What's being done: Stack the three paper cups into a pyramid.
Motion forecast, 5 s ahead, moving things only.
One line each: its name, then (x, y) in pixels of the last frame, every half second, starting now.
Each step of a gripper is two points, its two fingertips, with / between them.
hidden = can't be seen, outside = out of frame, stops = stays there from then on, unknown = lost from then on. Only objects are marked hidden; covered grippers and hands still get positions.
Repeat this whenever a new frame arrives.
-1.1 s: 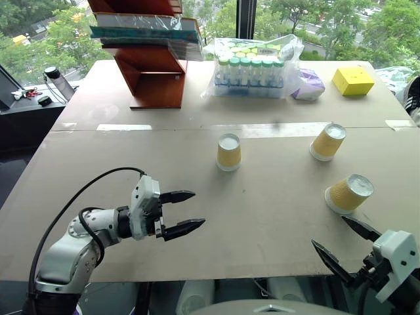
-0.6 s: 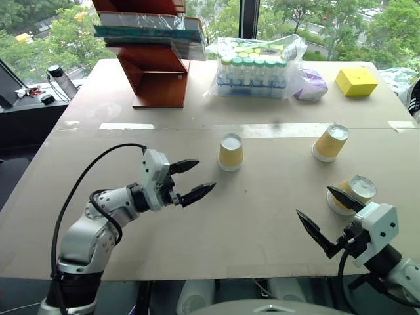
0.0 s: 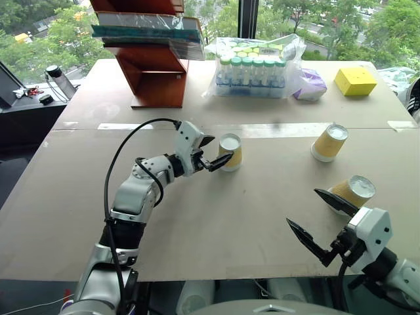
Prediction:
yellow paper cup: (230, 153) (232, 153) (230, 167) (228, 182) (228, 184) stops
yellow paper cup: (348, 194) (348, 194) (348, 194) (348, 194) (348, 194) (348, 194) (350, 192) (324, 185) (288, 182) (269, 187) (257, 190)
left gripper: (215, 137)/(234, 152) (230, 141)/(244, 154) (228, 156)/(241, 171) (225, 170)/(237, 188) (217, 168)/(224, 194) (215, 178)/(214, 214) (212, 188)/(211, 229) (200, 186)/(205, 224) (190, 186)/(193, 222) (182, 190)/(183, 226) (179, 184)/(180, 219)
right gripper: (286, 218)/(314, 189) (288, 220)/(318, 193) (287, 221)/(317, 194) (290, 219)/(320, 194) (315, 200)/(354, 184) (339, 188)/(379, 184) (343, 184)/(371, 183) (316, 180)/(343, 173) (279, 181)/(302, 166) (259, 190)/(278, 169) (259, 187)/(279, 161)

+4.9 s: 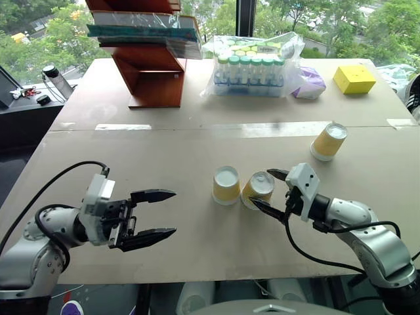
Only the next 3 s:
yellow paper cup: (327, 142) (327, 142) (328, 141) (323, 138) (291, 134) (250, 162) (249, 166)
left gripper: (177, 194)/(177, 230) (187, 148)/(194, 175) (198, 144)/(206, 171) (197, 151)/(204, 179) (190, 161)/(196, 188) (187, 166)/(193, 192) (188, 169)/(194, 196)
right gripper: (249, 198)/(266, 171) (298, 142)/(327, 123) (320, 132)/(343, 125) (316, 133)/(338, 123) (285, 133)/(307, 116) (244, 167)/(261, 138) (243, 173)/(256, 141)

